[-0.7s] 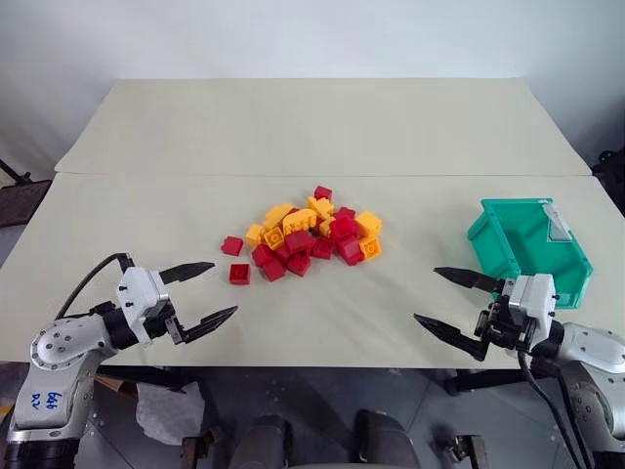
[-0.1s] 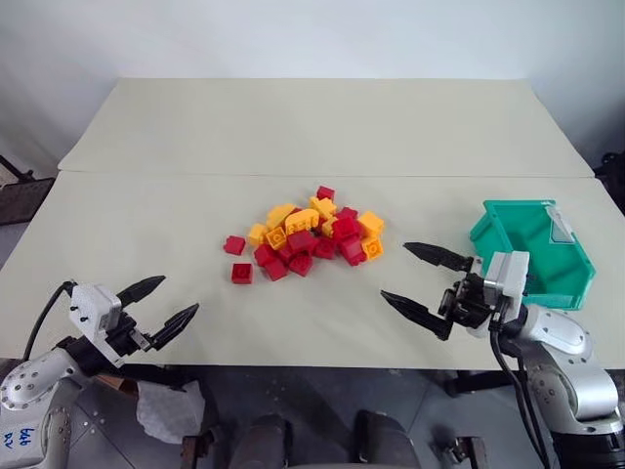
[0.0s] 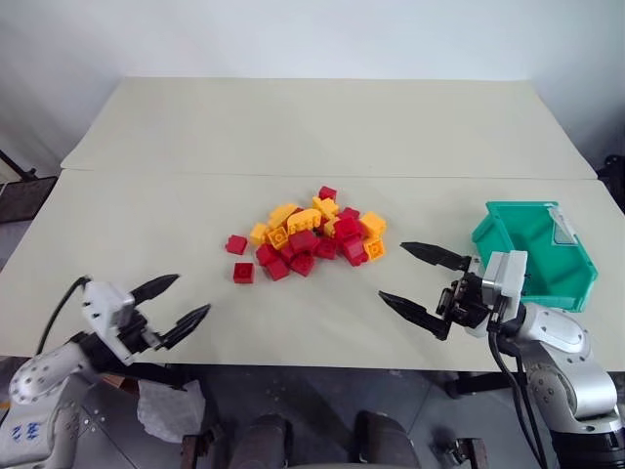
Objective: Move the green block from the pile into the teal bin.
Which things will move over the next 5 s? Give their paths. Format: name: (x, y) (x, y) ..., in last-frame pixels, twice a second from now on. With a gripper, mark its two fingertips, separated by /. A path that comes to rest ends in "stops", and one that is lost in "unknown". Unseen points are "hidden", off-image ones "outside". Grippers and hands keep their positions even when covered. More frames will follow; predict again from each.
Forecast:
green square block: hidden hidden (302, 234) (302, 234) (302, 234) (302, 236) (303, 237) (302, 238) (314, 245) (351, 259) (362, 268)
second green square block: hidden hidden hidden hidden hidden hidden hidden hidden hidden (337, 260) (348, 268)
long curved yellow block: (301, 221) (301, 221) (296, 201) (296, 186) stops
red square block: (301, 241) (301, 241) (301, 224) (299, 215) (298, 217) (298, 217) (298, 217) (298, 217) (298, 217) hidden hidden
red square block: (300, 264) (300, 264) (300, 264) (301, 267) (302, 270) (302, 270) (302, 270) (301, 270) (299, 276) (303, 285) (303, 285)
red square block: (274, 270) (274, 270) (274, 270) (274, 270) (274, 270) (274, 270) (274, 270) (273, 270) (267, 277) (263, 285) (263, 285)
red square block: (286, 252) hidden (286, 252) (289, 256) (290, 258) (288, 257) (286, 256) (284, 256) (279, 263) (278, 277) (278, 277)
left gripper: (180, 275)/(211, 305) (272, 259)/(282, 275) (304, 226)/(307, 234) (298, 220)/(304, 234) (298, 227)/(304, 247) (300, 227)/(305, 246) (301, 226)/(306, 244) (299, 226)/(305, 243) (309, 232)/(310, 251) (345, 243)/(341, 267) (356, 252)/(353, 276)
right gripper: (399, 244)/(378, 291) (425, 253)/(399, 296) (435, 255)/(406, 296) (431, 255)/(401, 296) (428, 255)/(398, 295) (428, 254)/(398, 294) (429, 252)/(398, 293) (425, 250)/(395, 290) (412, 250)/(386, 292) (380, 255)/(364, 297) (364, 252)/(347, 283)

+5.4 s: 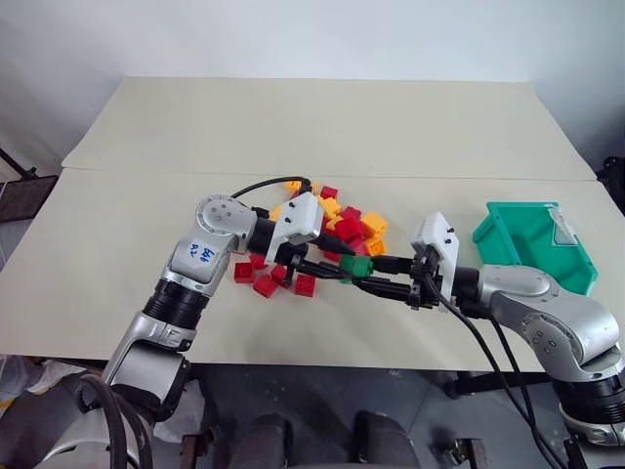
green square block: (362, 267) (362, 269) (429, 260) (503, 244) (561, 228) (545, 254) (532, 275) hidden hidden hidden (532, 275)
second green square block: (348, 269) (403, 246) (413, 246) (413, 246) (413, 246) (413, 246) (413, 246) (413, 246) (424, 246) (477, 246) (530, 246)
left gripper: (355, 252)/(352, 275) (355, 229)/(351, 278) (322, 231)/(329, 278) (295, 236)/(311, 280) (272, 238)/(297, 279) (272, 239)/(296, 281) (272, 239)/(295, 282) (270, 242)/(292, 285) (270, 243)/(291, 287) (281, 241)/(300, 287) (292, 239)/(310, 287)
right gripper: (365, 261)/(352, 279) (367, 263)/(351, 279) (435, 256)/(415, 268) (511, 243)/(484, 250) (577, 225)/(535, 233) (567, 230)/(533, 237) (559, 234)/(528, 241) (480, 233)/(457, 245) (429, 233)/(409, 248) (483, 236)/(459, 247) (538, 238)/(508, 247)

